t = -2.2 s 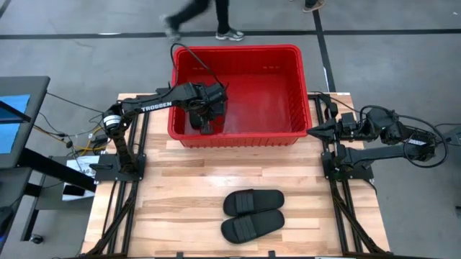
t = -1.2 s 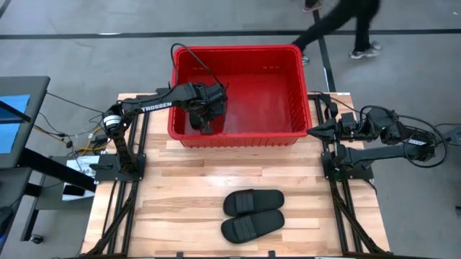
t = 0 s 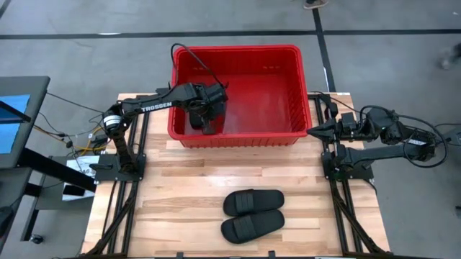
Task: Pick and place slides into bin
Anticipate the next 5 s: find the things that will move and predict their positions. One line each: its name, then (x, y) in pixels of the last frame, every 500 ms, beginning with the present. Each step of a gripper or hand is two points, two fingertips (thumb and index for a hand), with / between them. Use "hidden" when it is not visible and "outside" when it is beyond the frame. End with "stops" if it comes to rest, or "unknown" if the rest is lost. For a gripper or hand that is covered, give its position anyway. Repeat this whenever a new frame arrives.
robot's left gripper: (214, 116)/(214, 116) (215, 115)/(215, 115) (215, 116)/(215, 116) (215, 116)/(215, 116) (215, 116)/(215, 116) (216, 114)/(216, 116) (217, 112)/(217, 116) (217, 109)/(217, 113) (217, 93)/(218, 98) (200, 101)/(199, 107) (176, 118)/(175, 122)

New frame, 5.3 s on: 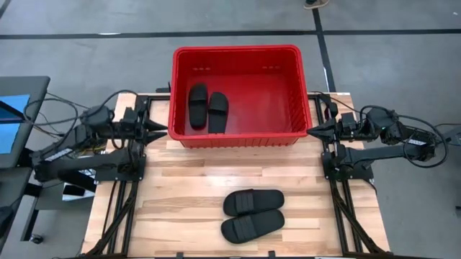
robot's left gripper: (168, 128)/(168, 132) (164, 139)/(164, 143) (166, 134)/(166, 138) (167, 135)/(168, 139) (168, 139)/(168, 143) stops
robot's right gripper: (306, 132)/(306, 132) (306, 132)/(306, 132) (306, 132)/(306, 132) (306, 132)/(306, 132) (307, 131)/(307, 131) (304, 153)/(304, 153) (299, 170)/(299, 169) (276, 184)/(278, 180) (275, 195)/(279, 191) (278, 196)/(281, 191) (279, 202)/(282, 197)

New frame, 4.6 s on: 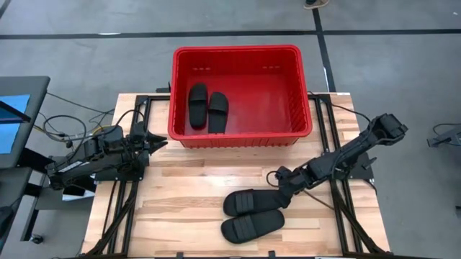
black slide sandal: (253, 201) (252, 203) (252, 205) (252, 202) (253, 193) (252, 156) (255, 110) (261, 97) (264, 96) (266, 92) (267, 89)
robot's right gripper: (279, 197)/(282, 192) (279, 202)/(282, 197) (281, 199)/(281, 199) (281, 193)/(281, 193) (283, 182)/(283, 182) (283, 157)/(283, 157) (293, 117)/(293, 117) (293, 97)/(293, 97) (293, 112)/(293, 112) (286, 105)/(286, 105) (283, 105)/(283, 105)

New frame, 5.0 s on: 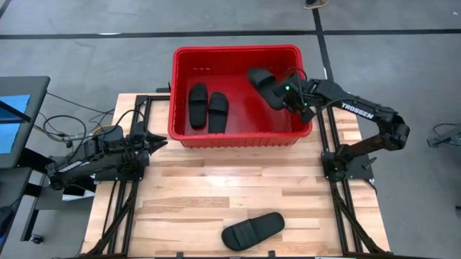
black slide sandal: (267, 89) (271, 91) (272, 93) (272, 94) (270, 103) (267, 112) (266, 117) stops
robot's right gripper: (283, 105)/(283, 105) (283, 111)/(283, 111) (283, 112)/(283, 112) (284, 113)/(284, 113) (283, 111)/(285, 114) (279, 106)/(282, 108) (267, 87)/(268, 87) (269, 85)/(269, 85) (275, 81)/(275, 81) (257, 77)/(257, 77) (247, 104)/(247, 104)

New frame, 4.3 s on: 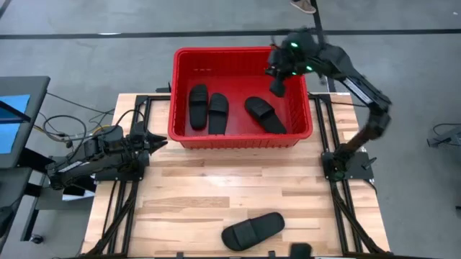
human hand: outside outside outside (259, 256)/(262, 250) (272, 250)/(274, 241) (276, 247)/(278, 239) outside outside outside outside outside
robot's right gripper: (264, 73)/(264, 73) (248, 95)/(248, 95) (244, 115)/(244, 115) (245, 121)/(245, 121) (259, 103)/(259, 103) (264, 98)/(264, 98) (255, 84)/(255, 84) (258, 105)/(258, 105) (261, 152)/(261, 152) (265, 174)/(265, 174) (265, 181)/(265, 181)

